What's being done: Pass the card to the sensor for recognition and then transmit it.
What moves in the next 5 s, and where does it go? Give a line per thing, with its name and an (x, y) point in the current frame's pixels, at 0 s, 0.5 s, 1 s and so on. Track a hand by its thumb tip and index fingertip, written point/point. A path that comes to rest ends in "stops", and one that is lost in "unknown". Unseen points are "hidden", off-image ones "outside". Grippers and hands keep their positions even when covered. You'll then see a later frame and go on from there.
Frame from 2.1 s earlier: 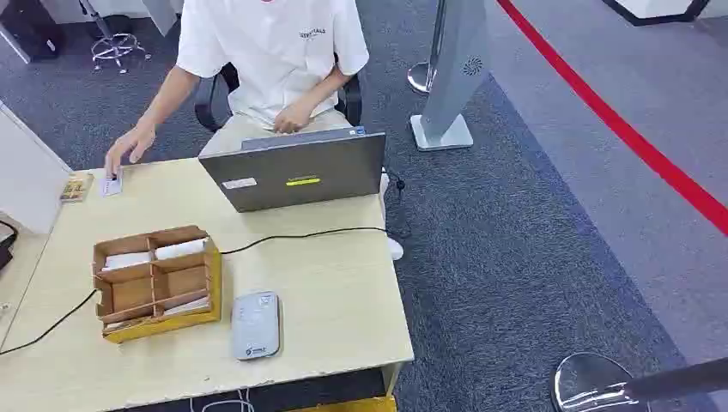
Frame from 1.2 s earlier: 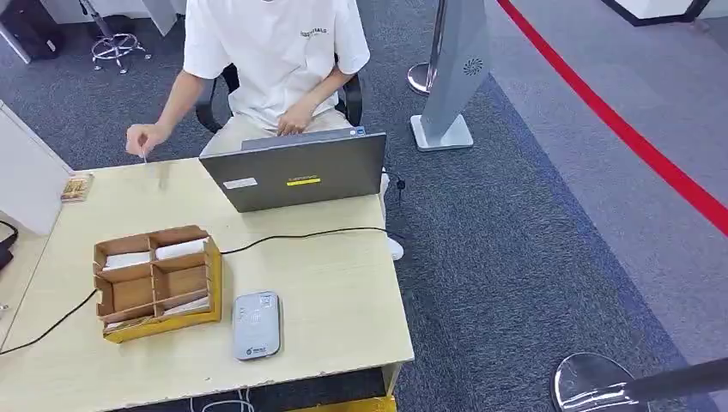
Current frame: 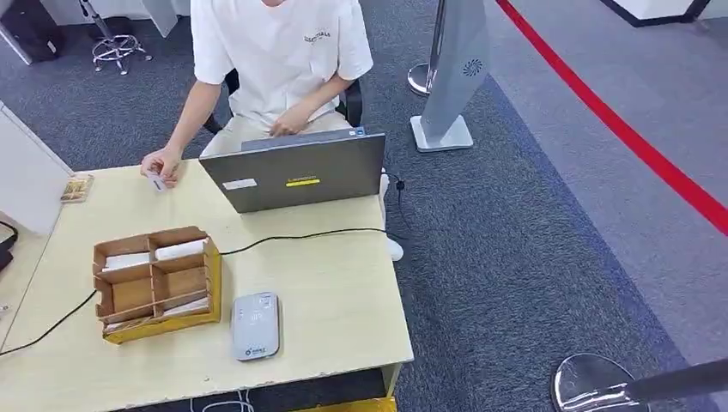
white ID card: (156, 179) (158, 180) (158, 180) (156, 181) (149, 182) (139, 183) hidden hidden hidden hidden hidden
human hand on the left: (158, 172)/(147, 174) (159, 172)/(148, 174) (159, 172)/(148, 175) (157, 173)/(146, 175) (150, 174)/(137, 176) (140, 175)/(125, 176) (9, 182)/(0, 183) outside outside outside outside
human hand on the right: (273, 125)/(271, 134) (275, 124)/(272, 134) (275, 125)/(272, 135) (273, 126)/(270, 136) (272, 126)/(269, 136) (273, 125)/(270, 135) (278, 125)/(274, 135) (275, 126)/(273, 137) (279, 126)/(276, 136) (283, 125)/(280, 135) (284, 116)/(284, 126)
five-fingered robot hand: outside outside outside outside outside outside outside outside outside (0, 228)/(5, 209) (56, 235)/(61, 218)

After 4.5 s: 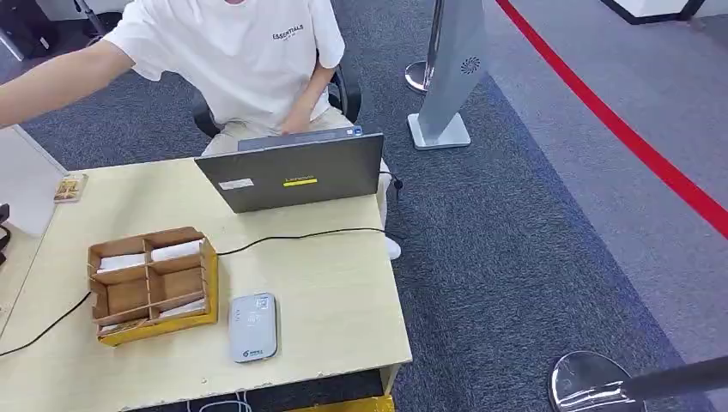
white ID card: hidden hidden hidden (183, 246) (192, 279) (201, 312) (210, 345) (205, 339) (202, 332) (206, 318) (198, 323)
human hand on the left: outside outside outside (231, 133)/(231, 145) (240, 126)/(238, 139) (248, 118)/(245, 134) (257, 110)/(251, 129) (255, 117)/(252, 132) (254, 122)/(253, 135) stops
human hand on the right: (283, 125)/(280, 135) (284, 116)/(284, 126) (285, 106)/(288, 116) (287, 97)/(292, 107) (285, 102)/(289, 114) (284, 107)/(285, 121) (282, 112)/(281, 129) (280, 115)/(280, 131) stops
five-fingered robot hand: (0, 228)/(5, 209) (56, 235)/(61, 218) (112, 243)/(117, 227) (168, 250)/(173, 236) (179, 282)/(185, 267) (190, 313)/(196, 299) (201, 345)/(208, 330) (196, 341)/(202, 328) (193, 335)/(198, 323) (196, 322)/(200, 308) (192, 328)/(197, 316)

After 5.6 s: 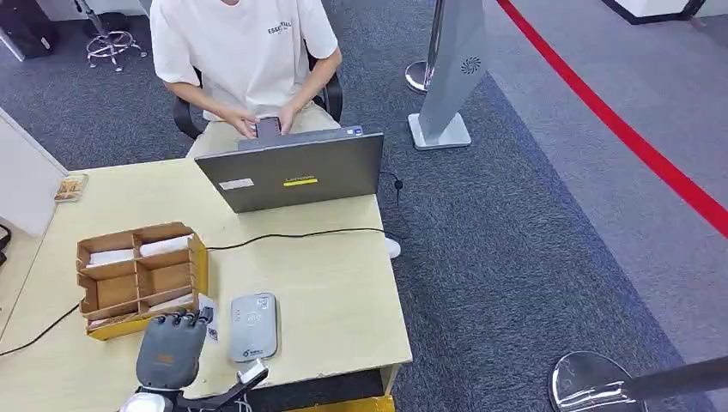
white ID card: (207, 318) (223, 287) (237, 299) (254, 312) (253, 328) (254, 330) (206, 270) (59, 174) (98, 192) (138, 210) (164, 205)
yellow patterned card: (71, 188) (71, 188) (71, 188) (71, 188) (71, 188) (70, 186) (84, 174) (94, 180) (73, 181) (52, 182) (74, 177)
human hand on the left: (258, 120)/(254, 137) (256, 120)/(253, 135) (165, 174)/(143, 182) (172, 217)/(146, 230) (131, 207)/(104, 219) (88, 182)/(66, 192) (84, 169)/(68, 176) (90, 178)/(75, 180) (68, 171)/(53, 182) (45, 164)/(31, 184) (69, 161)/(59, 179)
five-fingered robot hand: (200, 324)/(207, 313) (216, 296)/(222, 285) (230, 305)/(237, 292) (248, 318)/(256, 305) (248, 328)/(256, 315) (249, 332)/(257, 319) (199, 276)/(206, 263) (48, 173)/(47, 149) (29, 177)/(27, 132) (11, 181)/(7, 115) (38, 202)/(42, 135)

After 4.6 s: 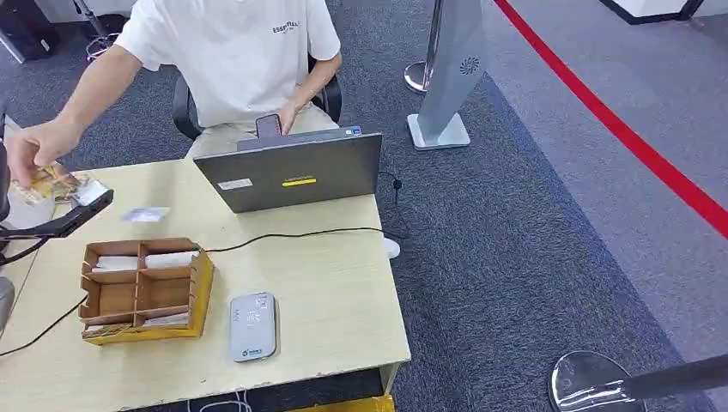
white ID card: (146, 214) (168, 203) (191, 192) (205, 186) stops
yellow patterned card: (48, 182) (81, 176) (114, 170) (134, 170) (132, 180) (130, 191) (209, 148) hidden (267, 116) hidden hidden
human hand on the left: (41, 163)/(26, 184) (76, 161)/(68, 178) (111, 159)/(109, 172) (132, 162)/(135, 173) (131, 173)/(138, 186) (131, 184)/(141, 198) (200, 143)/(200, 153) (236, 124)/(235, 134) (233, 113)/(234, 125) (227, 113)/(225, 123) (223, 116)/(216, 123)
human hand on the right: (278, 113)/(282, 133) (278, 112)/(282, 132) (278, 111)/(282, 131) (278, 112)/(283, 131) (281, 114)/(286, 133) (283, 117)/(288, 134) (278, 117)/(283, 134) (269, 117)/(270, 133) (271, 112)/(273, 126) (303, 111)/(308, 125) (333, 111)/(341, 126)
five-fingered robot hand: (7, 182)/(3, 112) (46, 207)/(51, 141) (86, 233)/(99, 170) (112, 258)/(131, 199) (121, 281)/(139, 228) (129, 305)/(148, 256) (139, 322)/(158, 278) (143, 330)/(161, 290) (144, 330)/(157, 292) (140, 324)/(149, 283) (136, 316)/(143, 274)

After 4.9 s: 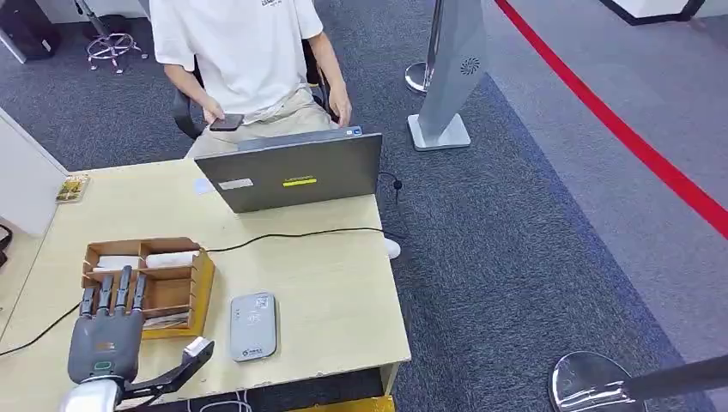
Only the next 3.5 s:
yellow cardboard divider box: (147, 290) (147, 290) (147, 290) (147, 290) (147, 290) (147, 287) (149, 277) (152, 274)
human hand on the right: (333, 112)/(341, 126) (333, 111)/(342, 126) (333, 110)/(342, 125) (333, 110)/(342, 125) (332, 110)/(341, 125) (274, 108)/(276, 121) (247, 106)/(244, 117) (166, 139)/(155, 125)
five-fingered robot hand: (135, 318)/(142, 274) (140, 312)/(147, 272) (145, 312)/(153, 274) (148, 315)/(159, 279) (152, 319)/(165, 285) (155, 319)/(169, 294) (149, 291)/(160, 272) (110, 217)/(113, 197)

